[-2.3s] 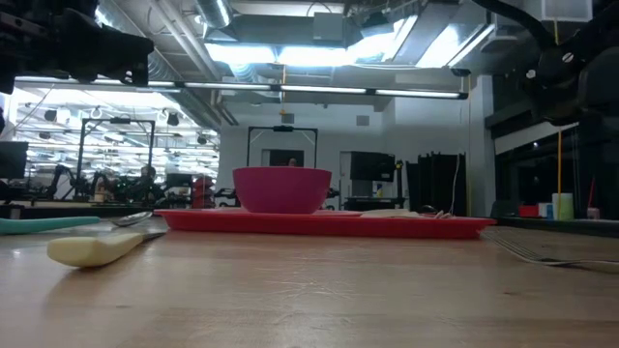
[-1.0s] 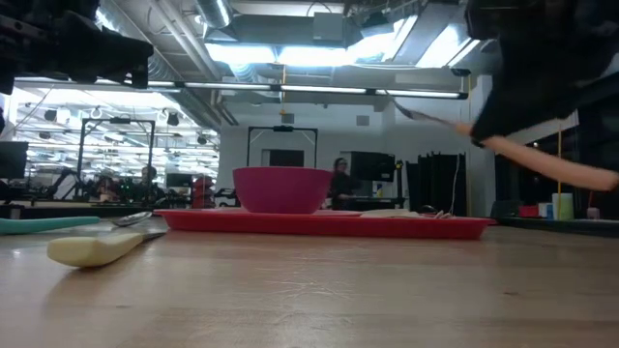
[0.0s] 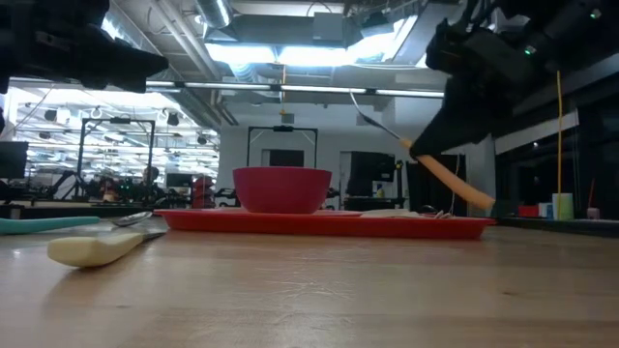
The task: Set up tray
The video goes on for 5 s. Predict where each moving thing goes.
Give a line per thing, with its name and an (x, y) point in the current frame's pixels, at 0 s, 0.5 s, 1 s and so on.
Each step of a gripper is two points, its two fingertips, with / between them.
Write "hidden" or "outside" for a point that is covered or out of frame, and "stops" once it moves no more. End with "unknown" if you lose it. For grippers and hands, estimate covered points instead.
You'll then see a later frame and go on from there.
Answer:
orange-handled fork: (422, 157) (406, 145) (391, 133) (378, 120) (379, 121) (391, 144) (404, 174) (401, 195) (401, 205) stops
robot's right gripper: (412, 154)/(412, 156) (380, 127)/(381, 129) (374, 122)/(375, 124) (370, 117)/(371, 119) (371, 118)/(375, 120) (392, 139)/(397, 141) (399, 174)/(404, 175) (396, 207)/(401, 208) (397, 215)/(403, 216) stops

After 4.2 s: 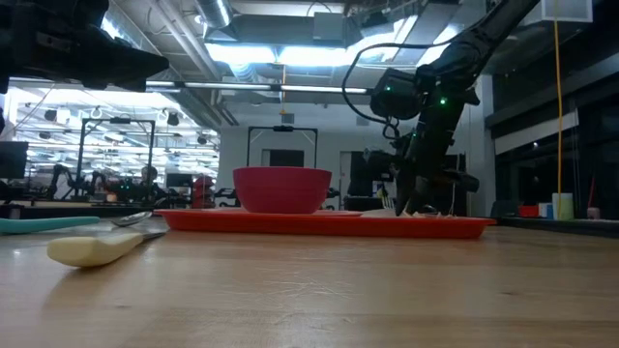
robot's left gripper: (167, 65)/(167, 65) (167, 65)/(167, 65) (167, 65)/(167, 65) (167, 65)/(167, 65) (167, 65)/(167, 65) (167, 65)/(167, 65) (169, 68)/(168, 68) (165, 92)/(165, 91) (175, 105)/(171, 99) (156, 116)/(158, 108) (109, 152)/(113, 146)
robot's right gripper: (399, 216)/(404, 217) (398, 217)/(404, 218) (396, 217)/(404, 220) (394, 215)/(405, 218) (385, 148)/(393, 153) (357, 91)/(362, 97) (341, 78)/(343, 84) (347, 95)/(349, 99) (348, 100)/(350, 103) stops

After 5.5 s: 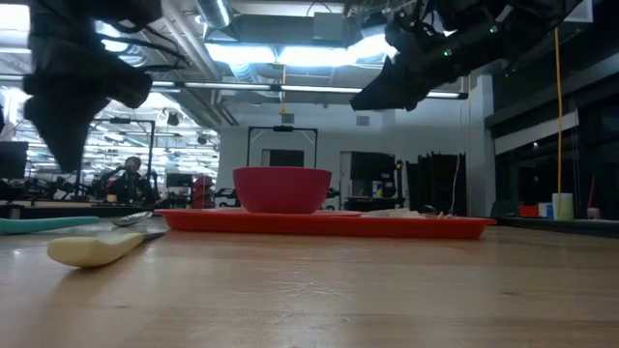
orange-handled fork: (401, 213) (401, 213) (401, 213) (401, 213) (401, 213) (401, 213) (401, 213) (401, 213) (413, 213) stops
teal-handled spoon: (68, 223) (68, 223) (67, 223) (66, 222) (69, 222) (70, 222) (70, 222) (75, 223) (85, 223) (75, 207) (126, 162)
red tray: (325, 223) (325, 223) (325, 223) (325, 223) (325, 223) (325, 223) (325, 223) (325, 223) (340, 224) stops
pink bowl: (282, 189) (282, 189) (282, 189) (282, 189) (282, 189) (282, 189) (282, 189) (282, 189) (295, 189) stops
flat red plate: (283, 213) (283, 213) (283, 213) (283, 213) (283, 213) (283, 213) (283, 213) (283, 213) (297, 213) stops
paper napkin: (402, 215) (402, 215) (402, 215) (402, 215) (402, 215) (402, 215) (402, 215) (402, 215) (416, 215) stops
robot's left gripper: (70, 172)/(74, 169) (30, 192)/(33, 192) (9, 225)/(16, 226) (9, 227)/(16, 228) (34, 209)/(41, 208) (30, 208)/(48, 207) (28, 220)/(50, 223) (17, 237)/(38, 242) (21, 237)/(26, 239) (3, 215)/(9, 218) (81, 180)/(86, 180)

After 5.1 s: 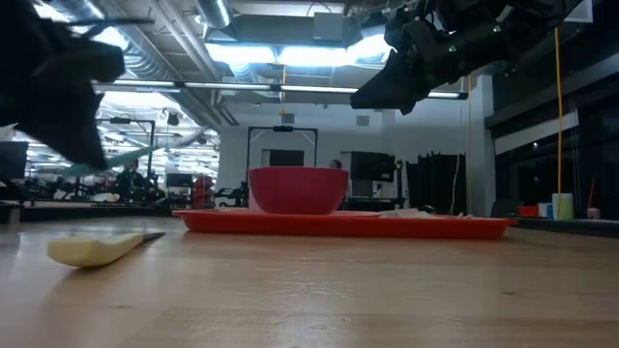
teal-handled spoon: (133, 156) (222, 106) (255, 83) (253, 58) (265, 64) (275, 54) (271, 45) (273, 43) (274, 40) (272, 35) (273, 34)
robot's left gripper: (94, 172)/(99, 171) (189, 133)/(193, 130) (234, 111)/(239, 109) (240, 85)/(245, 84) (247, 98)/(252, 98) (258, 87)/(263, 88) (254, 75)/(259, 77) (256, 75)/(261, 76) (262, 72)/(266, 72) (259, 60)/(264, 61) (262, 59)/(267, 61)
robot's right gripper: (351, 100)/(351, 105) (350, 99)/(351, 104) (349, 96)/(349, 101) (330, 60)/(332, 66) (298, 50)/(301, 56) (276, 46)/(280, 52) (276, 50)/(280, 55) (276, 37)/(284, 48) (267, 28)/(275, 39) (266, 34)/(276, 46) (268, 26)/(277, 39)

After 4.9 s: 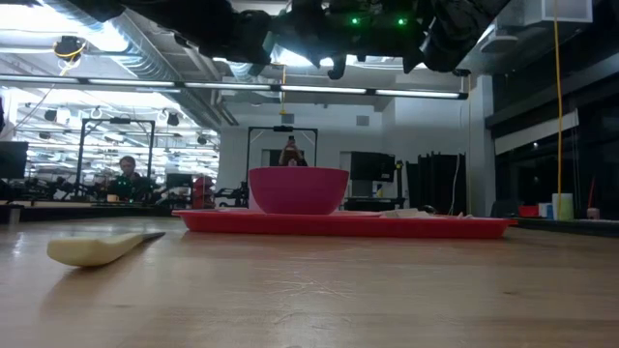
teal-handled spoon: (273, 34) (274, 35) (275, 34) (275, 34) (271, 30) (266, 20) (280, 17) (346, 61) (373, 113) (393, 162) (392, 192)
robot's left gripper: (260, 59)/(265, 60) (262, 61)/(268, 62) (264, 58)/(269, 59) (266, 58)/(271, 58) (266, 49)/(276, 51) (243, 13)/(256, 14) (216, 7)/(220, 3) (211, 69)/(212, 68) (221, 86)/(221, 86) (223, 91)/(223, 91) (223, 92)/(223, 92)
robot's right gripper: (268, 27)/(277, 40) (267, 22)/(276, 35) (272, 25)/(275, 28) (272, 25)/(274, 28) (268, 20)/(270, 24) (264, 13)/(266, 17) (278, 9)/(279, 13) (341, 64)/(342, 67) (374, 125)/(376, 127) (390, 161)/(392, 163) (391, 200)/(394, 203)

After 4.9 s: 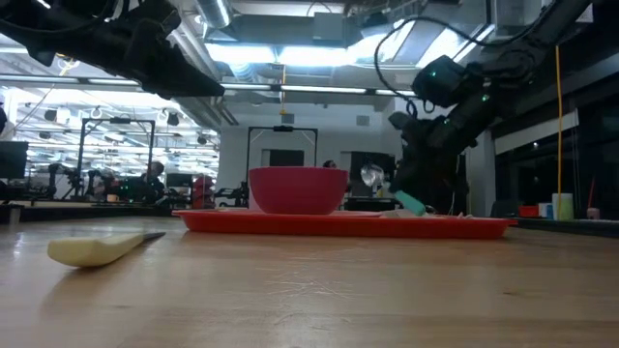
teal-handled spoon: (393, 190) (391, 200) (394, 203) (397, 206) (398, 208) (399, 210) stops
robot's right gripper: (390, 192)/(392, 195) (385, 200)/(388, 204) (393, 208)/(397, 211) (393, 208)/(397, 211) (398, 210)/(401, 213) (394, 212)/(398, 214) (390, 217)/(394, 220) (389, 216)/(393, 219) stops

